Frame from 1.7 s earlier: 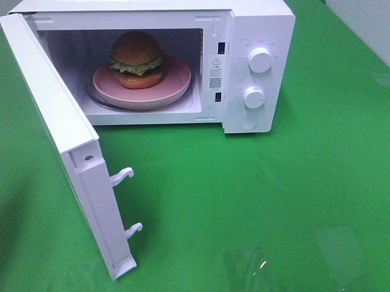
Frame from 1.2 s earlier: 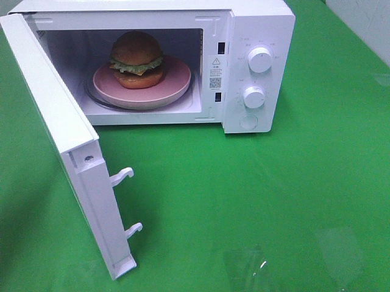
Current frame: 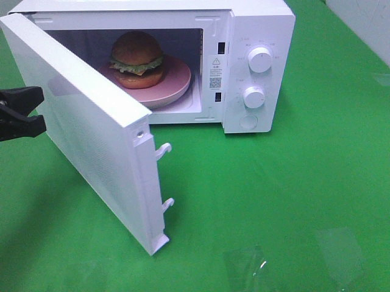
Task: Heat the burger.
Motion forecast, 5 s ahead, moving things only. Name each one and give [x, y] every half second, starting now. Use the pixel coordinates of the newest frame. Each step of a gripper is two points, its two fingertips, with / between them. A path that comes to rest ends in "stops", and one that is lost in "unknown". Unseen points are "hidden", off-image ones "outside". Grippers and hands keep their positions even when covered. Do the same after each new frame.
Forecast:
white microwave door: [89, 126] [106, 110] [124, 95] [125, 87] [126, 80] stops
left gripper: [44, 123]/[43, 94] [69, 110]/[64, 85] [94, 96]/[86, 75] [133, 91]/[121, 69] [171, 85]/[157, 64] [196, 81]/[179, 62] [205, 96]/[192, 80] [164, 166]/[163, 138] [60, 186]/[63, 142] outside outside

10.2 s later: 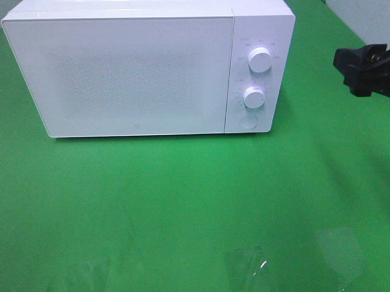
right gripper: [336, 60]/[342, 55] [308, 77]/[325, 75] [280, 94]/[308, 94] [253, 108]/[291, 111] [235, 114]/[277, 114] [235, 107]/[274, 107] [233, 100]/[272, 100] [237, 99]/[268, 99] [240, 97]/[265, 97] [243, 95]/[264, 99] [252, 88]/[252, 108]

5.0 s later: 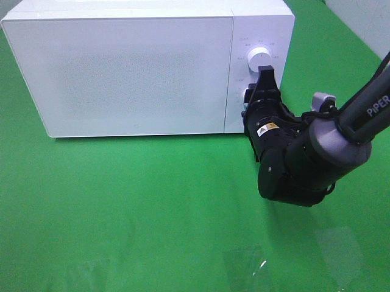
right gripper: [252, 88]/[252, 108] [257, 88]/[249, 108] [255, 88]/[250, 108] [255, 88]/[250, 108] [250, 87]/[251, 111] [251, 79]/[255, 113] [245, 86]/[258, 107] [239, 109]/[254, 108] [235, 123]/[251, 109] outside outside

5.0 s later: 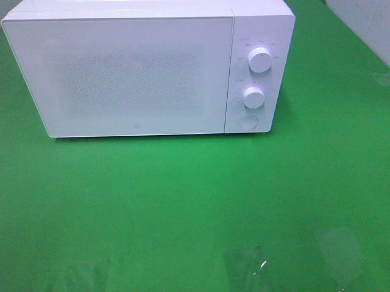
right gripper: outside outside outside outside outside outside [370, 57]/[374, 50] [338, 71]/[341, 66] [300, 92]/[304, 90] [267, 110]/[272, 109] [267, 117]/[271, 120]

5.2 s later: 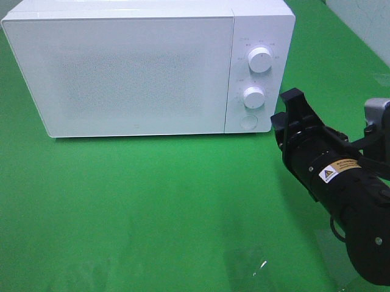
right gripper: [274, 117]/[276, 123] [272, 136]/[273, 141] [264, 137]/[265, 142] [258, 129]/[259, 134] [253, 122]/[254, 127] [251, 119]/[252, 124] [247, 119]/[248, 124] stops

